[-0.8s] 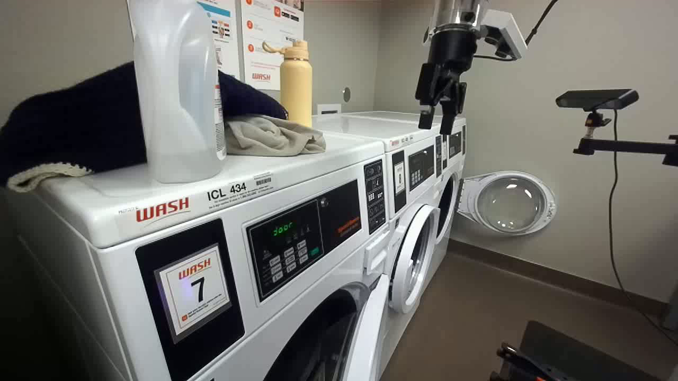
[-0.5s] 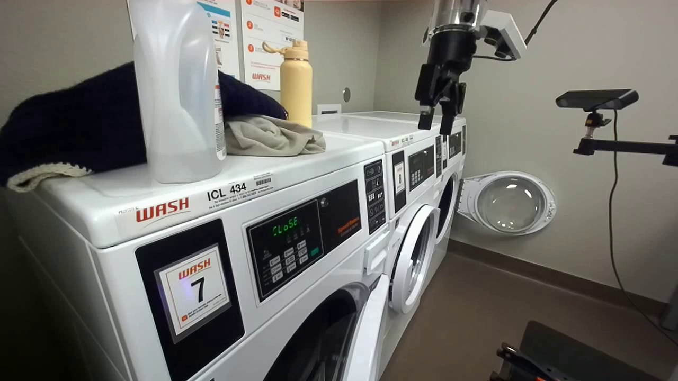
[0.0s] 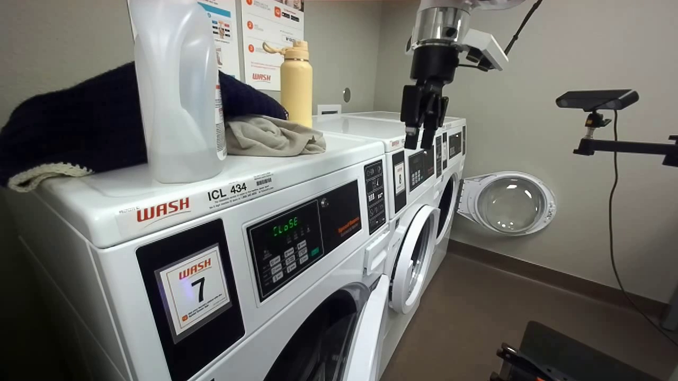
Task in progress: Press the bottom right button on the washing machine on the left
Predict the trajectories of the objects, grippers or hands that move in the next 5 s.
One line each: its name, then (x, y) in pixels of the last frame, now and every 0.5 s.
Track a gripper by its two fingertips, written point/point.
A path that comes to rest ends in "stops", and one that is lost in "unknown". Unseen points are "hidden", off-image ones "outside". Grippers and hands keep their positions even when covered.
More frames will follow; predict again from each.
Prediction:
gripper: (424, 148)/(409, 148) (399, 175)/(396, 176) (378, 208)/(377, 208) (358, 229)/(357, 230) (343, 250)/(343, 251) (346, 259)/(346, 260) (345, 260)/(345, 260) (343, 249)/(343, 250) (337, 250)/(337, 250) (331, 260)/(331, 260) (330, 265)/(330, 265)

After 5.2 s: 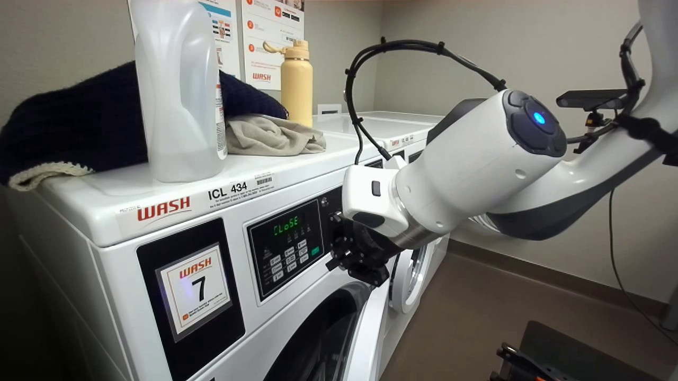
gripper: (330, 266)/(330, 266) (330, 266)/(330, 266) (329, 264)/(329, 264) (324, 259)/(325, 259) (316, 265)/(316, 265) (308, 268)/(309, 268) (304, 267)/(304, 267) (305, 267)/(305, 267) (305, 267)/(305, 267) (305, 267)/(305, 267) (287, 272)/(287, 272)

